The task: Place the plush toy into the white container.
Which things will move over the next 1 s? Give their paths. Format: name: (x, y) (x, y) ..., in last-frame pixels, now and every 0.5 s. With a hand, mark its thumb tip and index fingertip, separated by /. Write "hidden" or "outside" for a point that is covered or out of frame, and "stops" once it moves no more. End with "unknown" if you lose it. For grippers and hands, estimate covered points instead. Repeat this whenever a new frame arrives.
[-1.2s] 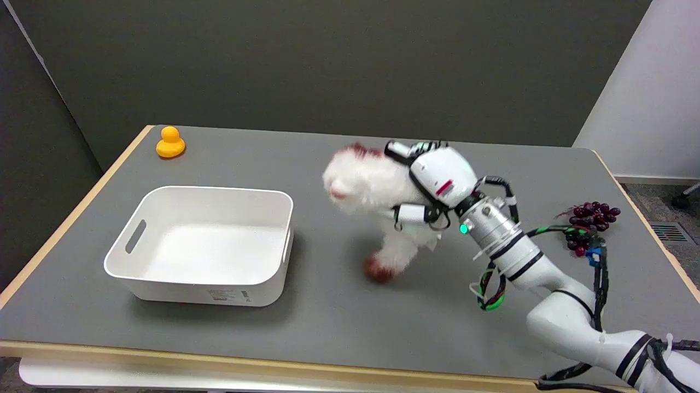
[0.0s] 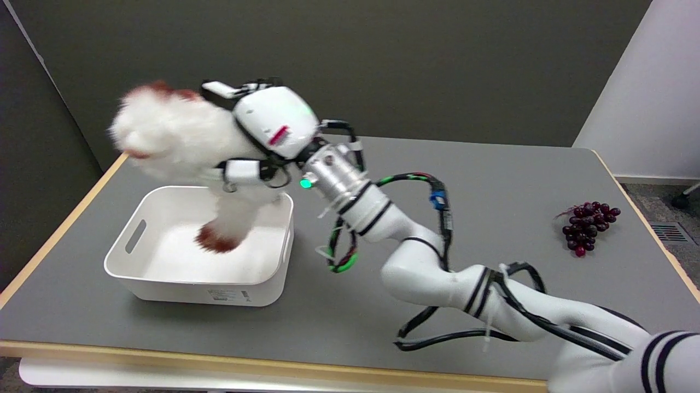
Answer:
white and brown plush toy: (199, 156) (167, 184) (184, 233)
white five-fingered robot hand: (205, 172)/(203, 93) (171, 188)/(157, 103) (195, 169)/(203, 90)

